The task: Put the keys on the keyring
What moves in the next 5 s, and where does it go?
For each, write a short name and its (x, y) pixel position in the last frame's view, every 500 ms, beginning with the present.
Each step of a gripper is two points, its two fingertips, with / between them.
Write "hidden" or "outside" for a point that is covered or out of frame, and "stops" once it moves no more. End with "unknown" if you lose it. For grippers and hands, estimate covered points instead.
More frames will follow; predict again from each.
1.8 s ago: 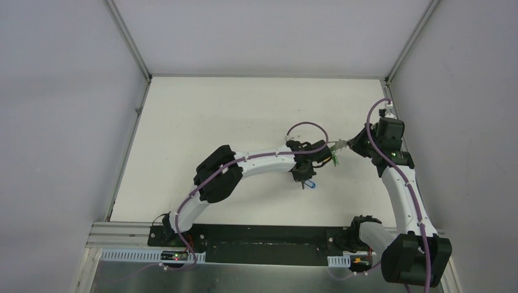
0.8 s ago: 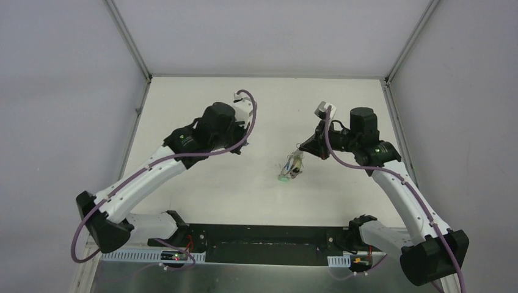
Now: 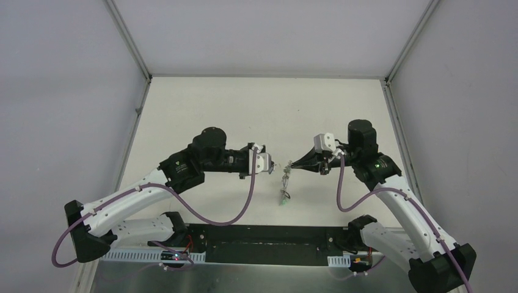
key with blue tag: (274, 165) hidden hidden (285, 170) (286, 172) (286, 172) (286, 173) (285, 175) (285, 177) (287, 179) (288, 182)
robot's left gripper: (274, 165)/(274, 165) (285, 162)/(285, 162) (279, 161)/(279, 161) (286, 166)/(286, 166) (292, 167)/(292, 167) (290, 162)/(290, 162) (286, 163)/(286, 163) (278, 159)/(286, 172) (280, 160)/(283, 175) (289, 164)/(290, 171) (290, 165)/(291, 170)

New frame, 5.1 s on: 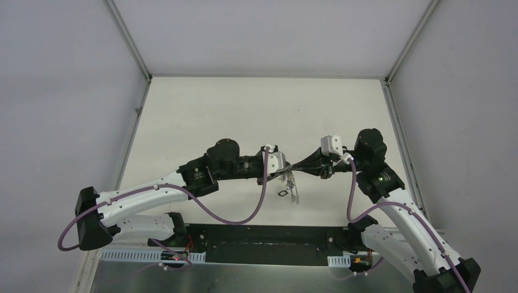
metal keyring holder with tagged keys: (291, 185) (287, 185) (283, 184) (279, 183) (269, 184) (257, 184) stops
key with blue tag: (289, 183) (286, 181) (281, 180) (276, 178) (267, 176) (255, 178) stops
robot's left gripper: (290, 166)/(291, 170) (290, 167)/(290, 169) (290, 167)/(290, 167) (281, 167)/(281, 167) (273, 166)/(273, 166) (262, 169)/(262, 169) stops
robot's right gripper: (290, 168)/(290, 168) (290, 168)/(290, 168) (290, 168)/(290, 168) (290, 174)/(289, 161) (273, 173)/(273, 158) (264, 172)/(265, 161) (261, 171)/(262, 161) (260, 168)/(260, 166) (259, 170)/(260, 166) stops

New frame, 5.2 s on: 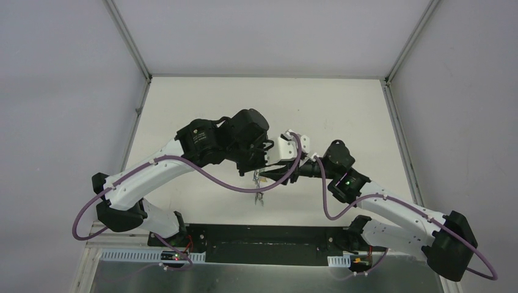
metal keyring holder with tagged keys: (258, 184) (257, 185) (256, 181) (261, 182) (259, 184) (256, 183) (258, 184) (262, 188) (263, 188) (264, 188) (268, 190)
robot's left gripper: (260, 166)/(260, 166) (261, 166)/(261, 166) (256, 167)/(256, 167) (256, 168)/(256, 168) (257, 168)/(257, 168) (259, 168)/(259, 168) (259, 166)/(260, 170) (254, 160)/(258, 176) (261, 167)/(262, 176) (263, 176)/(263, 177) (262, 176)/(262, 176)
robot's right gripper: (259, 173)/(260, 163) (260, 168)/(261, 166) (261, 169)/(262, 162) (259, 169)/(260, 163) (259, 169)/(260, 164) (259, 167)/(259, 166) (259, 167)/(259, 167) (265, 170)/(265, 170) stops

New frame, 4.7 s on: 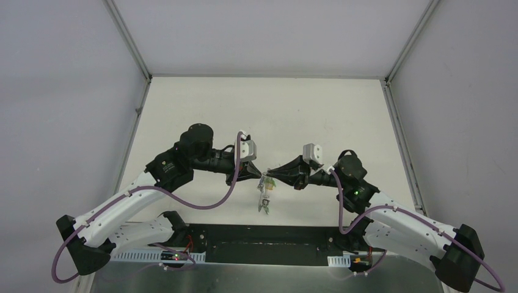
metal keyring holder with tagged keys: (265, 190) (270, 190) (274, 188) (274, 187) (272, 189) (268, 190) (264, 189) (260, 187) (255, 183) (238, 183) (244, 186)
key with blue tag: (261, 185) (264, 185) (267, 189) (267, 186) (265, 185) (263, 185) (261, 184) (257, 183) (249, 181) (238, 179) (236, 183)
robot's left gripper: (262, 176)/(262, 176) (263, 177)/(263, 177) (265, 176)/(265, 178) (259, 169)/(260, 180) (265, 167)/(266, 173) (266, 170)/(266, 170) (267, 167)/(267, 167) (261, 168)/(261, 168) (252, 165)/(252, 165) (240, 168)/(240, 168) (238, 170)/(238, 170)
robot's right gripper: (267, 172)/(267, 172) (266, 173)/(266, 173) (267, 172)/(267, 172) (267, 169)/(267, 169) (267, 168)/(267, 168) (267, 167)/(267, 167) (267, 166)/(267, 166) (268, 173)/(271, 158) (262, 175)/(264, 158) (253, 168)/(254, 157) (242, 171)/(242, 164)

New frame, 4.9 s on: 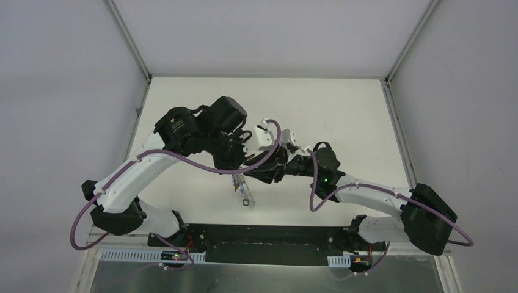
robot's left gripper: (238, 170)/(238, 170) (238, 171)/(238, 171) (238, 172)/(238, 173) (231, 165)/(234, 177) (234, 170)/(237, 179) (238, 170)/(240, 176) (235, 175)/(236, 175) (238, 175)/(238, 175) (234, 170)/(237, 180) (237, 169)/(239, 177) (241, 171)/(242, 176)

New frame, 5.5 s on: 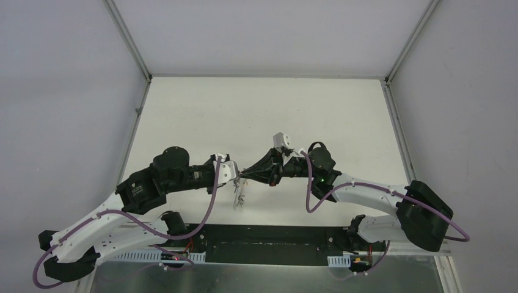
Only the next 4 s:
metal keyring holder with tagged keys: (240, 190) (238, 186) (235, 188) (234, 191) (232, 193) (228, 194) (230, 194) stops
key with blue tag: (237, 185) (236, 184) (231, 185) (227, 187) (227, 190) (225, 192) (226, 192) (224, 190) (227, 193)
robot's left gripper: (240, 174)/(240, 174) (237, 171)/(237, 171) (234, 171)/(234, 171) (231, 175)/(231, 175) (230, 174)/(230, 174) (218, 168)/(222, 182) (225, 176)/(228, 186) (227, 173)/(229, 179) (222, 170)/(224, 177)
robot's right gripper: (240, 174)/(240, 174) (245, 178)/(245, 161) (242, 176)/(242, 165) (233, 176)/(233, 171) (230, 174)/(230, 174) (230, 176)/(230, 176) stops

